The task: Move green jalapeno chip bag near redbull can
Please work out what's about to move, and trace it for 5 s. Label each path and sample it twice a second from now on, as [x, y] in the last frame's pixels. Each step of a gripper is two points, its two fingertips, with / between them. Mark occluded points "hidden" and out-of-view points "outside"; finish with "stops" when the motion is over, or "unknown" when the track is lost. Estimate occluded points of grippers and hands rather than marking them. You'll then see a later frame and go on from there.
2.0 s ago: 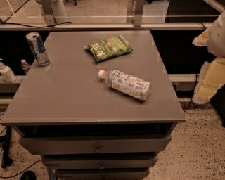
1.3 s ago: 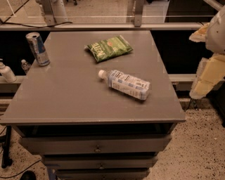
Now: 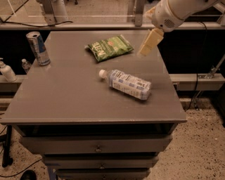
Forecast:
green jalapeno chip bag: [109, 49] [109, 49] [109, 49] [109, 49] [109, 49] [109, 49] [109, 48] [110, 46] [110, 45] [97, 39] [88, 39]
robot gripper with yellow fingers: [140, 56]/[145, 15] [127, 54]/[133, 16] [122, 53]/[129, 17] [115, 52]/[124, 21] [109, 53]/[120, 27] [107, 55]/[118, 31] [108, 52]/[115, 37] [110, 47]/[113, 39] [110, 44]/[112, 39] [97, 38]/[99, 33] [89, 37]/[91, 32]

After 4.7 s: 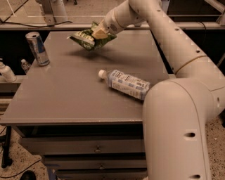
green jalapeno chip bag: [93, 38] [86, 40] [80, 42] [75, 45] [73, 49] [68, 51] [63, 54] [60, 56] [61, 58] [62, 60] [62, 60]
robot gripper with yellow fingers: [93, 36]/[95, 31] [87, 38]/[89, 32] [81, 40]/[83, 34] [77, 42]/[79, 36] [75, 45]/[76, 39] [70, 47]/[71, 41] [66, 50]/[67, 43] [63, 52]/[64, 46] [62, 56]/[62, 47] [62, 61]/[61, 45] [66, 65]/[64, 36]

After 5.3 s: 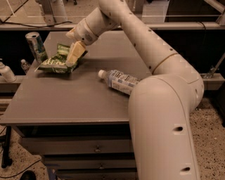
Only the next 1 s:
robot gripper with yellow fingers: [69, 64]/[66, 35] [78, 60]/[78, 29] [90, 52]/[94, 21]

